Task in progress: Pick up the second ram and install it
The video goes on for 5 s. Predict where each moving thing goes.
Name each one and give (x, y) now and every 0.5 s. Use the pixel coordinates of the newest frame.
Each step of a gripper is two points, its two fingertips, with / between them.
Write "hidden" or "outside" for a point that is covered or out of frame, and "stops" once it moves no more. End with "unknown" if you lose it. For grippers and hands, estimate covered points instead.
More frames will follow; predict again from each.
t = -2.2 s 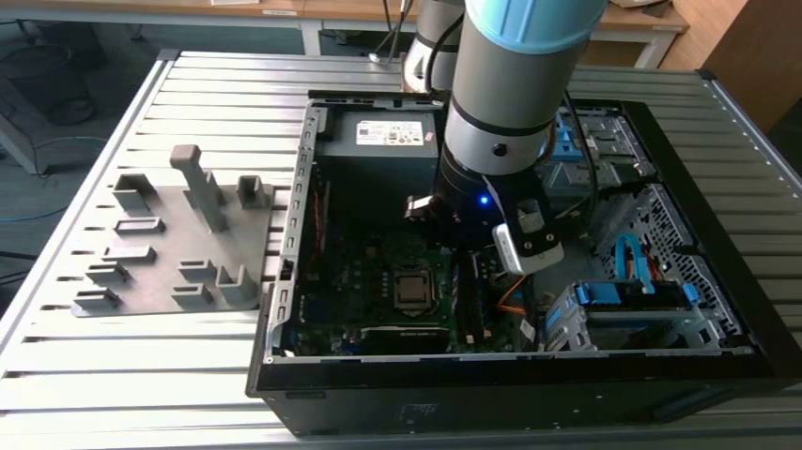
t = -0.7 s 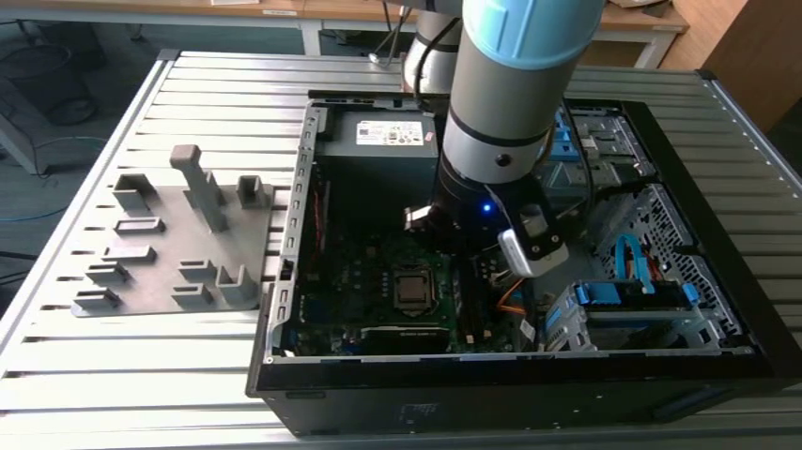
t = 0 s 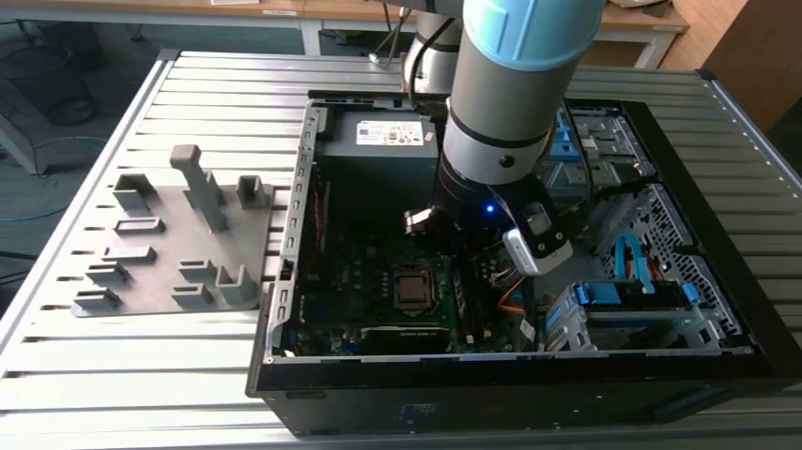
RAM stick: (459, 290) (461, 290) (464, 292) (466, 295) (467, 296) stops
gripper: (456, 266)/(453, 266) (458, 266)/(455, 266) (464, 268)/(461, 268) (464, 270)/(461, 270) (464, 272)/(461, 272) (465, 273)/(462, 273) (466, 274)/(463, 274) stops

